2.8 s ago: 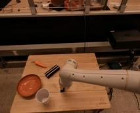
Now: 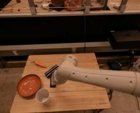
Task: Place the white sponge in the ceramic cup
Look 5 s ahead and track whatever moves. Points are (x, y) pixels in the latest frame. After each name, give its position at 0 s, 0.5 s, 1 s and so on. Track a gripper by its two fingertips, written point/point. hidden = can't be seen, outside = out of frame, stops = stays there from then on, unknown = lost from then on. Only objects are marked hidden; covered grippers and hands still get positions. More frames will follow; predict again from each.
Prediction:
blue and white sponge: (53, 81) (51, 83) (48, 85) (45, 86) (43, 88) (42, 88) (42, 88) (42, 87) (42, 87) stops
robot's right gripper: (55, 83)/(53, 83) (54, 86)/(53, 86) (50, 91)/(49, 92) (49, 93)/(46, 94) (45, 91)/(44, 92) (44, 91)/(43, 91) (44, 90)/(43, 91) (44, 90)/(43, 90) (44, 89)/(43, 90) stops

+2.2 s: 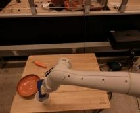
blue and white sponge: (42, 89) (42, 88) (42, 88) (42, 87) (42, 87) (42, 86) (42, 86) (42, 86) (42, 87) (43, 90) (43, 91)
robot's right gripper: (45, 92)/(43, 93) (44, 91)/(43, 91) (44, 90)/(43, 91) (45, 90)/(43, 90) (45, 89)/(43, 90) (45, 89)/(43, 89) (45, 89)/(43, 89) (45, 88)/(44, 89) (46, 90)/(44, 90) (48, 91)/(44, 94) (54, 89)/(40, 100)

